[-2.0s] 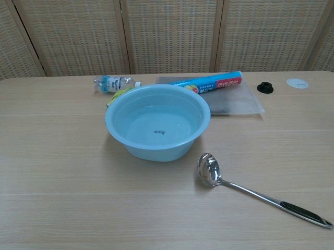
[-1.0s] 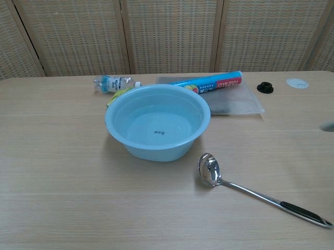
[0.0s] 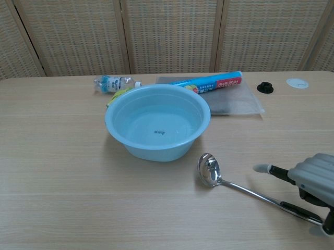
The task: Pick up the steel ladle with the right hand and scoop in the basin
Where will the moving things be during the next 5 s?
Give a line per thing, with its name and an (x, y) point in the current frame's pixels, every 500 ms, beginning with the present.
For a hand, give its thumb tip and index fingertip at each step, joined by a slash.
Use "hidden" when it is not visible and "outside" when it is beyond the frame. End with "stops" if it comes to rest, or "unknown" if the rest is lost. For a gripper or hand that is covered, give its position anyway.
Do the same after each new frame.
steel ladle with black grip: (259, 194) (259, 191) (256, 181) (256, 181) (256, 181) (256, 181) (256, 181) (256, 181) (257, 177) (260, 168) (286, 142)
right robot hand: (310, 230)/(253, 168) (308, 214)/(258, 157) (306, 189)/(265, 134) (292, 187)/(279, 166) (286, 188)/(280, 173) (284, 190)/(279, 176) (284, 191)/(281, 179) (282, 192)/(280, 182) (283, 185)/(281, 178) (288, 171)/(285, 166) (316, 141)/(312, 136)

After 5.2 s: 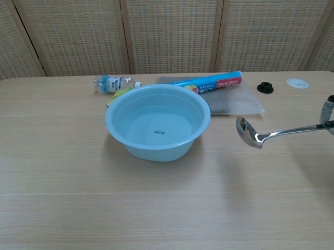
steel ladle with black grip: (297, 131) (266, 89) (193, 80) (192, 86) (190, 93) (188, 99) (179, 112) (186, 117) (192, 103) (197, 83) (199, 80)
right robot hand: (328, 129)/(324, 123) (303, 77)/(297, 73) (228, 64)/(222, 60) (221, 68)/(215, 65) (213, 75)/(208, 71) (208, 82)/(203, 78) (202, 95)/(196, 91) (213, 98)/(208, 95) (221, 86)/(216, 82) (228, 67)/(223, 63) (230, 60)/(225, 56)

